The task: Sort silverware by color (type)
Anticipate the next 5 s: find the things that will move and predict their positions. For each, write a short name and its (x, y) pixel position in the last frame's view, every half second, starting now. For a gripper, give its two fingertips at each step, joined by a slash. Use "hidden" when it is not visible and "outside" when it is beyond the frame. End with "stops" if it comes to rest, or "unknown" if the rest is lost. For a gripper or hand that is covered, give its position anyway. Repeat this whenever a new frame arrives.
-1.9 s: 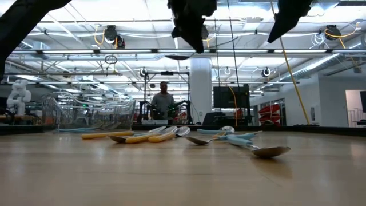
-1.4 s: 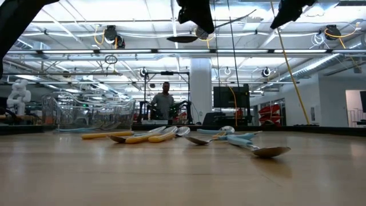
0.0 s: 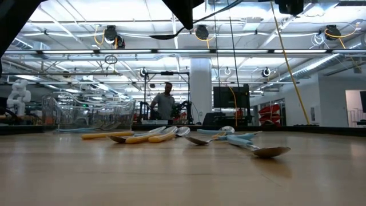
blue-handled spoon: (196, 22) (191, 19) (189, 18) (192, 18) (194, 18) (194, 17) hidden hidden hidden hidden hidden
robot's left gripper: (190, 28)/(190, 28) (180, 31)/(180, 31) (187, 21)/(187, 20) (191, 20)/(191, 20) (193, 23)/(193, 23) (194, 22)/(194, 22) (197, 5)/outside outside outside outside outside
robot's right gripper: outside/(261, 2) outside/(260, 4) outside/(245, 4) outside/(240, 6) (228, 2)/(229, 8) (234, 11)/(235, 11) (237, 4)/(237, 4) (231, 1)/(231, 1) outside outside outside

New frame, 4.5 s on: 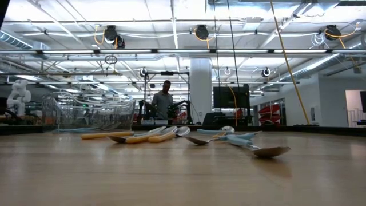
blue-handled spoon: hidden hidden hidden hidden hidden hidden hidden (144, 13) (143, 18) (140, 27) (137, 37)
robot's left gripper: outside outside outside outside outside outside outside (160, 10)/(161, 10) (144, 25)/(145, 24) (144, 37)/(145, 36) (141, 49)/(142, 49)

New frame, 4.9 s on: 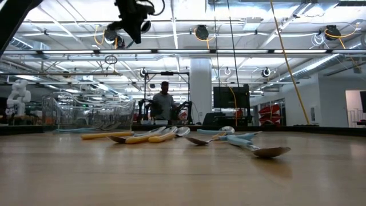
blue-handled spoon: (138, 35) (135, 47) (132, 58) (130, 62) (131, 54) (123, 53) (110, 70) (104, 83) (102, 85) (100, 86) (95, 94)
robot's left gripper: (140, 44)/(141, 43) (140, 62)/(140, 62) (132, 65)/(133, 65) (131, 68)/(132, 68) (140, 61)/(140, 61) (122, 55)/(123, 55) (102, 86)/(103, 86) (106, 93)/(107, 93) (106, 94)/(106, 93) (99, 94)/(100, 94) (89, 106)/(90, 106)
robot's right gripper: outside outside outside (269, 6)/(269, 6) (265, 6)/(265, 6) (262, 9)/(262, 9) (256, 14)/(256, 14) (252, 17)/(252, 17) (250, 19)/(250, 19) stops

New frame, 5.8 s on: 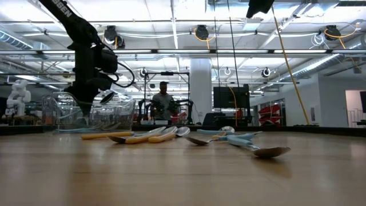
blue-handled spoon: (86, 107) (89, 107) (91, 111) (91, 119) (92, 126) stops
robot's left gripper: (87, 115)/(88, 115) (92, 115)/(93, 114) (88, 120)/(90, 120) (90, 115)/(92, 115) (118, 91)/(119, 90) (134, 82)/(135, 81) (142, 73)/(143, 71) (130, 66)/(132, 64) (113, 74)/(116, 72) (113, 104)/(116, 103) (122, 114)/(130, 116)
robot's right gripper: (249, 20)/(249, 20) (246, 18)/(246, 18) (245, 17)/(245, 17) (245, 17)/(245, 17) (245, 18)/(245, 18) (258, 24)/(258, 24) (267, 20)/(267, 20) (258, 15)/(258, 15) (259, 14)/(259, 14) (261, 12)/(261, 12) (263, 9)/(263, 9)

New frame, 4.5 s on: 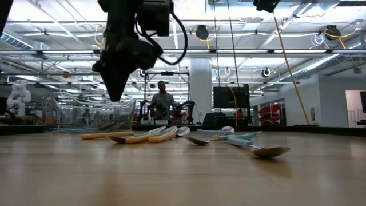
yellow-handled spoon: (122, 133) (122, 133) (122, 133) (122, 133) (122, 133) (122, 133) (122, 134) (140, 113) (159, 90) (177, 66) (193, 39)
robot's left gripper: (114, 102)/(116, 102) (121, 114)/(129, 116) (125, 116)/(132, 119) (121, 126)/(128, 129) (118, 135)/(123, 137) (122, 139)/(124, 140) (124, 139)/(126, 139) (130, 130)/(131, 131) (156, 97)/(158, 97) (183, 61)/(186, 60) (200, 25)/(203, 23)
robot's right gripper: (260, 12)/(260, 12) (263, 9)/(263, 9) (260, 1)/(260, 1) outside outside outside outside outside outside outside outside

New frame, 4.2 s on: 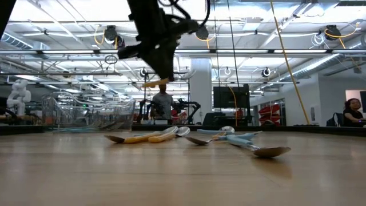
yellow-handled spoon: (168, 80) (184, 53) (200, 27) (213, 6) (225, 20) (225, 108) (225, 135) stops
blue-handled spoon: (256, 147) (256, 147) (256, 147) (256, 147) (256, 147) (271, 156) (274, 158) stops
blue-handled spoon: (220, 138) (220, 138) (220, 138) (220, 138) (220, 138) (208, 138) (205, 137) stops
robot's left gripper: (168, 82)/(171, 81) (190, 46)/(193, 44) (201, 19)/(204, 17) (213, 4)/(216, 2) outside outside outside (198, 32)/(205, 20) (198, 82)/(201, 75) (203, 89)/(204, 83) (213, 107)/(212, 105)
robot's right gripper: outside outside (270, 2)/(270, 2) (270, 3)/(270, 3) outside outside outside outside outside outside outside

